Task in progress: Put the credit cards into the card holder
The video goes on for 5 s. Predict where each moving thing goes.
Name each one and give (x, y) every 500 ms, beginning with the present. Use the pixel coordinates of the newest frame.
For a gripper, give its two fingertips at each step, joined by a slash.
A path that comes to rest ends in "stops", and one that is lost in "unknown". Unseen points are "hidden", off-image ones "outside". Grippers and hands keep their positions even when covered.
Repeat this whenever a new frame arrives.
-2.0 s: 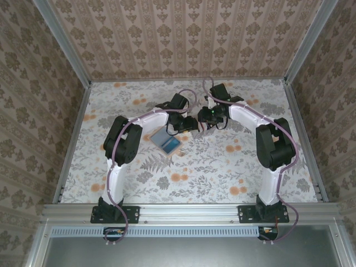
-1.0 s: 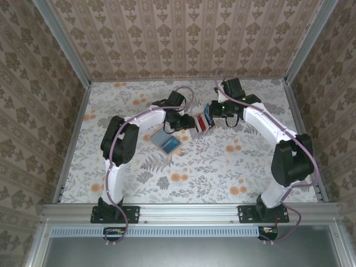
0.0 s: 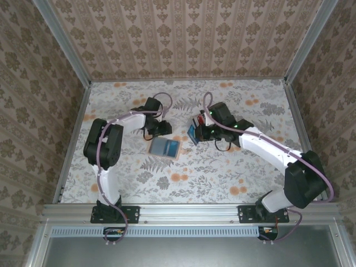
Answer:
blue credit card: (193, 135) (183, 140) (174, 146) (166, 151) (166, 150) (166, 149) (166, 150) (165, 150) (162, 150) stops
robot's left gripper: (163, 135)/(169, 134) (156, 142)/(163, 141) (147, 155)/(153, 154) (150, 153)/(153, 152) stops
robot's right gripper: (196, 134)/(196, 134) (177, 149)/(177, 149) (171, 150)/(172, 150) (170, 150)/(170, 150) (168, 149)/(168, 149) (170, 149)/(170, 149) (170, 150)/(170, 150) (168, 149)/(168, 149) (165, 150)/(165, 150) (168, 154)/(173, 154) (170, 150)/(171, 150)

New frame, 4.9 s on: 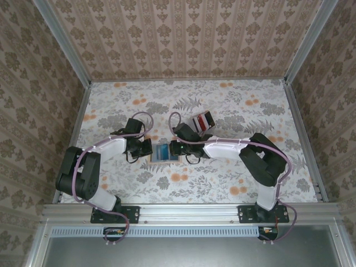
tan folding card holder: (165, 153) (166, 154) (166, 155) (166, 155) (166, 155) (166, 155) (166, 155) (163, 155) (160, 156) stops
robot's left gripper: (150, 153)/(150, 153) (149, 153)/(151, 152) (148, 154)/(152, 153) (148, 154)/(152, 153) (147, 155)/(152, 153) (146, 156)/(151, 154) (145, 156)/(150, 155) (144, 156)/(149, 155) (125, 151)/(130, 148) (126, 154)/(131, 151) (129, 151)/(134, 147)
robot's right gripper: (172, 149)/(172, 149) (168, 154)/(168, 153) (161, 156)/(162, 156) (181, 147)/(185, 146) (188, 153)/(193, 153) (191, 151)/(195, 151) (191, 153)/(191, 153) (169, 144)/(169, 144) (148, 158)/(149, 158) (144, 158)/(149, 156) (165, 140)/(171, 139)

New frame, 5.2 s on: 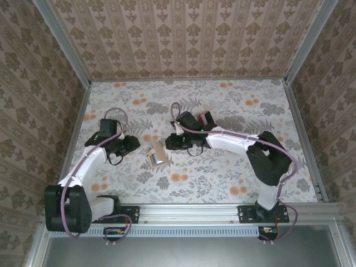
tan folding card holder: (157, 155) (156, 157) (157, 157) (157, 156) (156, 156) (155, 157) (159, 158) (171, 158) (183, 159) (190, 159) (189, 160)
robot's left gripper: (133, 148)/(138, 145) (138, 145)/(143, 143) (147, 151)/(150, 150) (149, 152)/(150, 152) (149, 153)/(149, 153) (148, 153)/(148, 153) (144, 159)/(146, 158) (144, 157)/(146, 156) (144, 156)/(146, 155) (143, 158)/(145, 157) (152, 156)/(154, 156)
robot's right gripper: (167, 146)/(170, 146) (154, 159)/(156, 159) (153, 160)/(156, 160) (154, 156)/(158, 156) (163, 157)/(169, 158) (151, 156)/(157, 158) (163, 154)/(165, 154) (203, 142)/(207, 141) (200, 151)/(203, 149) (179, 161)/(187, 155) (197, 146)/(204, 145)

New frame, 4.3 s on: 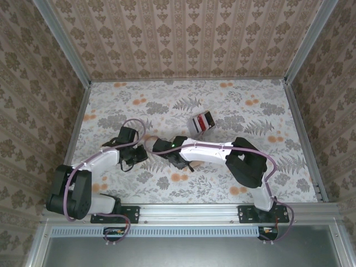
robot's left gripper: (143, 158)/(145, 157) (146, 157)/(148, 156) (167, 154)/(169, 154) (177, 156)/(179, 156) (177, 156)/(179, 155) (177, 156)/(178, 155) (180, 150)/(182, 150) (181, 147)/(184, 147) (174, 155)/(177, 155) (178, 158)/(180, 157) (179, 157)/(181, 157)
robot's right gripper: (185, 160)/(191, 154) (185, 148)/(194, 145) (199, 150)/(204, 149) (199, 149)/(202, 149) (199, 150)/(202, 150) (202, 152)/(202, 152) (198, 152)/(198, 152) (194, 156)/(194, 156) (194, 155)/(194, 155) (192, 157)/(192, 157) (190, 159)/(190, 159)

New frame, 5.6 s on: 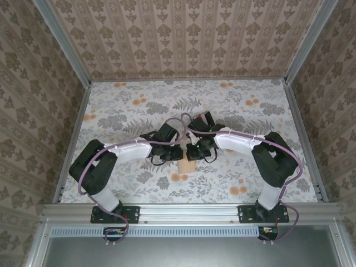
tan folding card holder: (186, 162) (186, 162) (186, 163) (186, 163) (186, 163) (187, 163) (188, 164) (189, 164) (187, 164) (188, 164) (198, 169)
robot's left gripper: (179, 157)/(181, 157) (179, 157)/(181, 157) (181, 156)/(183, 156) (180, 156)/(182, 156) (172, 156)/(174, 156) (169, 175)/(172, 175) (182, 180)/(184, 180) (185, 178)/(188, 178) (181, 176)/(183, 175) (178, 175)/(180, 175) (166, 167)/(169, 166)
robot's right gripper: (189, 159)/(189, 159) (187, 159)/(187, 159) (188, 161)/(188, 161) (188, 161)/(188, 161) (189, 160)/(189, 160) (190, 161)/(190, 161) (190, 162)/(190, 162) (190, 162)/(190, 162) (187, 162)/(188, 162) (189, 163)/(189, 163) (197, 169)/(198, 169)

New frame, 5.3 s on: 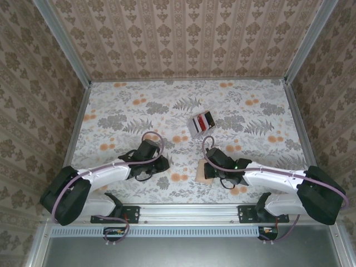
tan folding card holder: (205, 172) (201, 167) (197, 162) (193, 156) (195, 156) stops
robot's left gripper: (165, 166)/(167, 165) (167, 167)/(170, 166) (171, 164)/(174, 163) (181, 161)/(185, 160) (183, 161)/(187, 160) (184, 161)/(188, 160) (184, 161)/(188, 159) (183, 160)/(187, 159) (155, 143)/(162, 140) (106, 138)/(120, 128) (96, 137)/(113, 130)
robot's right gripper: (207, 167)/(207, 167) (199, 161)/(199, 161) (194, 154)/(194, 154) (193, 151)/(194, 151) (191, 150)/(195, 149) (197, 153)/(199, 153) (194, 152)/(196, 151) (196, 147)/(199, 147) (219, 137)/(230, 135) (249, 129)/(271, 134) (253, 127)/(274, 134)

